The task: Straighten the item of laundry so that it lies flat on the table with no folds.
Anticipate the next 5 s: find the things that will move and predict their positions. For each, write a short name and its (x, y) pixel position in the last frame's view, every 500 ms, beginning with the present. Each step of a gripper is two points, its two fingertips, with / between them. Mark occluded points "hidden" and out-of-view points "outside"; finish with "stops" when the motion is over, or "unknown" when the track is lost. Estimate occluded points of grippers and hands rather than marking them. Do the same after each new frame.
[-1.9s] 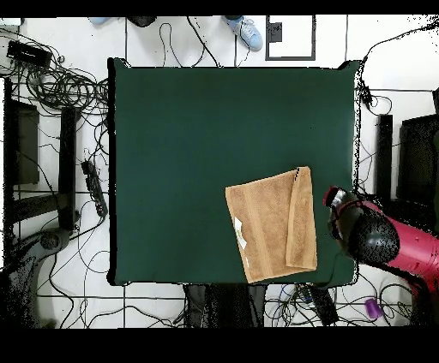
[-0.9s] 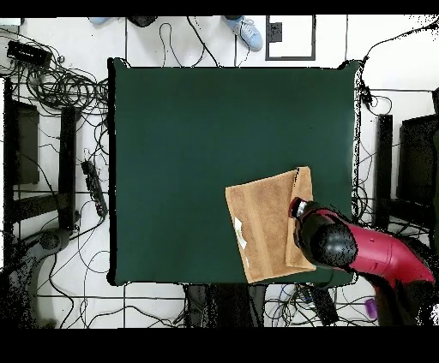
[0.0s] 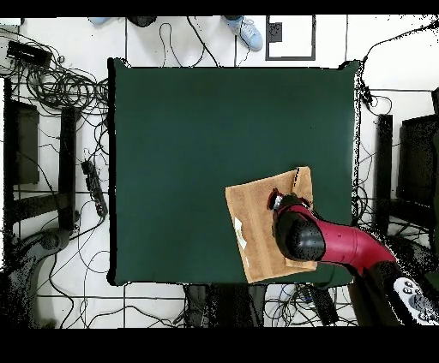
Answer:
gripper: (280, 191)/(293, 194) (271, 199)/(284, 202) (273, 200)/(285, 203) (283, 199)/(296, 202) (303, 198)/(316, 202) (310, 197)/(323, 201) (313, 198)/(326, 202) (309, 196)/(322, 200) (300, 197)/(313, 201) (290, 201)/(303, 205) (277, 201)/(289, 205)

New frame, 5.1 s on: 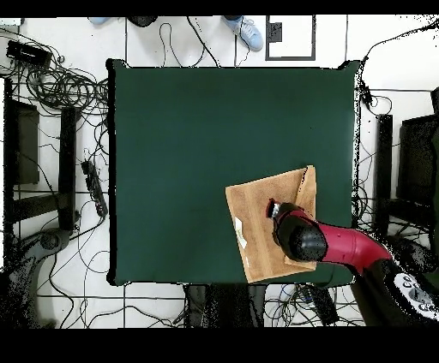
gripper: (275, 201)/(287, 204) (264, 200)/(276, 203) (264, 200)/(275, 203) (265, 200)/(276, 203) (268, 199)/(279, 201) (271, 197)/(283, 199) (277, 193)/(289, 195) (277, 191)/(289, 194) (276, 190)/(288, 193) (277, 190)/(289, 193) (290, 186)/(303, 189)

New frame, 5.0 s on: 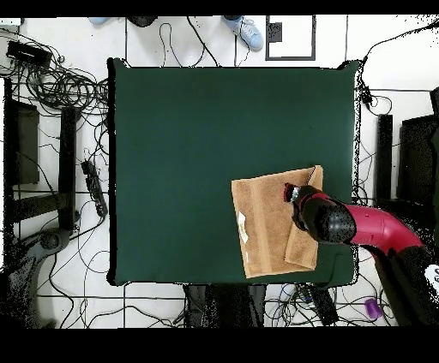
gripper: (291, 186)/(303, 189) (302, 180)/(315, 183) (304, 178)/(317, 181) (303, 179)/(315, 182) (299, 181)/(311, 184) (299, 181)/(311, 183) (301, 181)/(313, 183) (304, 181)/(317, 182) (307, 180)/(316, 181) (314, 180)/(314, 180) (313, 178)/(313, 178)

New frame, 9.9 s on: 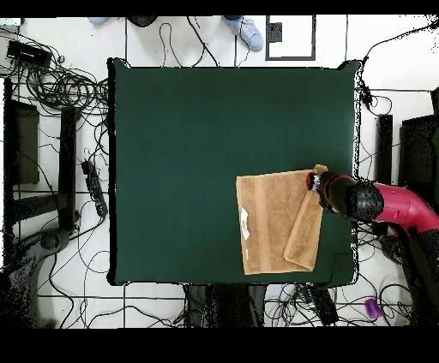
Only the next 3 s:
gripper: (317, 176)/(317, 176) (317, 176)/(317, 176) (316, 179)/(316, 179) (318, 181)/(318, 181) (316, 180)/(316, 180) (310, 181)/(310, 181) (306, 179)/(308, 179)

